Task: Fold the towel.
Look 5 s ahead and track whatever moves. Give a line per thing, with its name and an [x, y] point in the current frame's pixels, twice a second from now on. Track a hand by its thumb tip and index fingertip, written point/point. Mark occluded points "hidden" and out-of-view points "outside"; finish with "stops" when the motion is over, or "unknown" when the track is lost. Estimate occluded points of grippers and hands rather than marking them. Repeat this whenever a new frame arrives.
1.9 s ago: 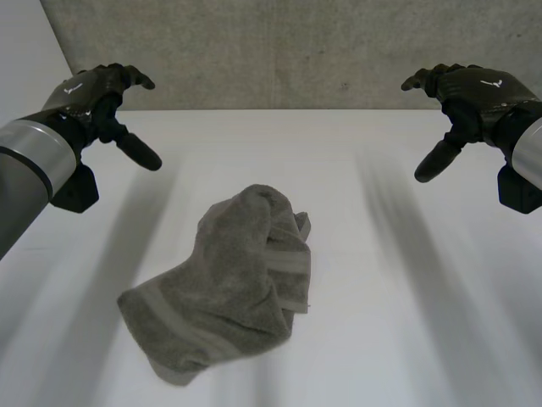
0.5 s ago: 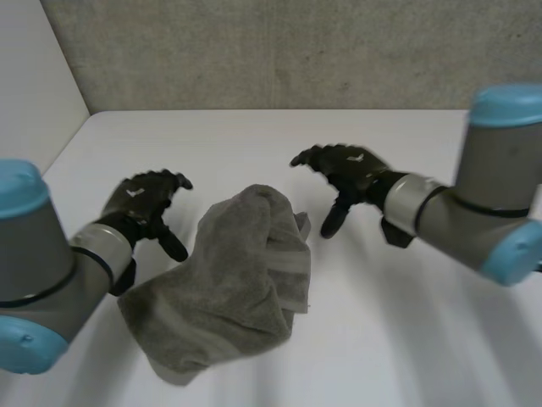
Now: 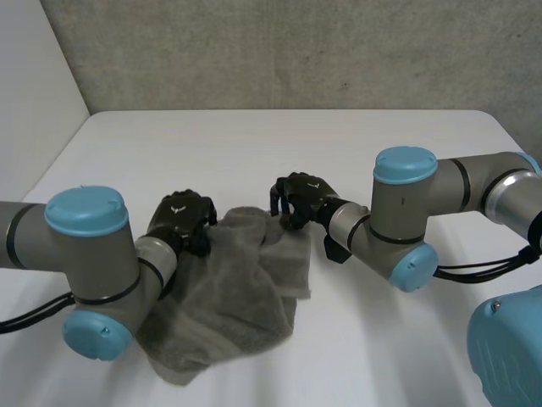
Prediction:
grey towel: [227, 293] [230, 148] [221, 197] [206, 228] [211, 229] [258, 225] [299, 256] [307, 262] stops
left robot hand: [206, 249]/[213, 224] [191, 78]/[210, 36] [191, 200]/[208, 164] [158, 241]/[173, 212] [129, 206]/[141, 173] [176, 241]/[186, 187] [211, 263]/[230, 210] [248, 268]/[273, 225] [267, 264]/[294, 229] [257, 251]/[283, 219] [247, 238]/[272, 209]
right robot hand: [286, 224]/[274, 213] [369, 25]/[349, 7] [324, 176]/[297, 126] [293, 255]/[268, 206] [320, 211]/[306, 192] [404, 142]/[390, 125] [440, 194]/[426, 178] [441, 208]/[429, 194] [436, 213]/[425, 199] [436, 217]/[424, 202] [436, 221]/[423, 206]

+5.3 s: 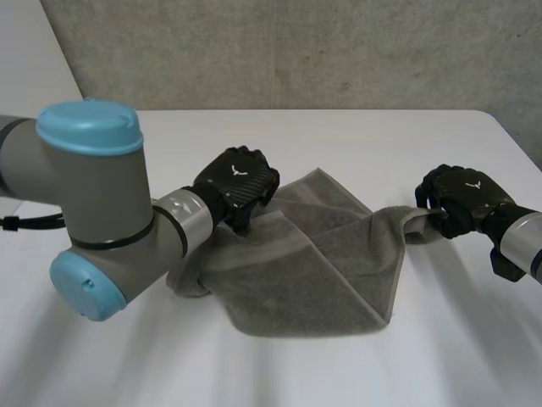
grey towel: [307, 262] [302, 263] [292, 259] [285, 256] [284, 256] [284, 257] [278, 258] [273, 157] [276, 135] [273, 191] [268, 209]
left robot hand: [240, 231]/[265, 203] [228, 255]/[250, 227] [183, 281]/[203, 259] [173, 275]/[202, 232] [200, 262]/[230, 217] [212, 261]/[233, 235] [192, 255]/[207, 237] outside [131, 170]/[138, 151] [120, 202]/[126, 186] [108, 221]/[112, 207]
right robot hand: [436, 223]/[422, 208] [435, 225]/[421, 210] [429, 228]/[414, 213] [423, 233]/[407, 217] [421, 234]/[406, 218] [421, 236]/[406, 220] [429, 248]/[412, 235] outside [419, 171]/[407, 153] [423, 231]/[410, 214] [418, 273]/[401, 258]

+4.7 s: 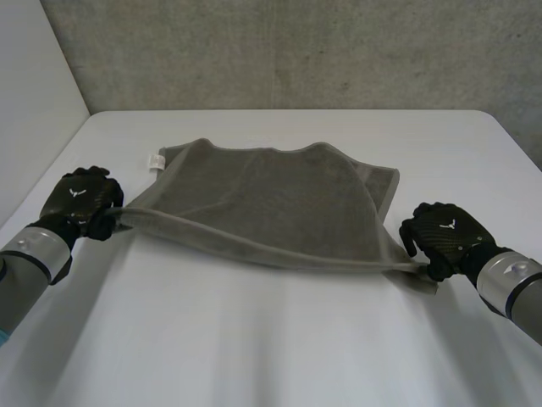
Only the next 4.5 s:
grey towel: [269, 207] [268, 207] [269, 193] [290, 226] [290, 241] [290, 239] [290, 237] [291, 235] [293, 233] [295, 231]
left robot hand: [113, 223]/[118, 209] [104, 218]/[108, 203] [95, 207]/[100, 190] [96, 187]/[104, 167] [132, 193]/[143, 176] [141, 197]/[153, 167] [150, 200]/[164, 157] [151, 212]/[165, 169] [147, 230]/[160, 195] [142, 248]/[156, 221]
right robot hand: [426, 271]/[412, 254] [419, 267]/[402, 251] [435, 231]/[422, 212] [462, 188]/[445, 167] [434, 213]/[417, 198] [431, 212]/[409, 180] [427, 212]/[402, 162] [437, 221]/[412, 172] [454, 237]/[435, 201] [472, 253]/[457, 230]

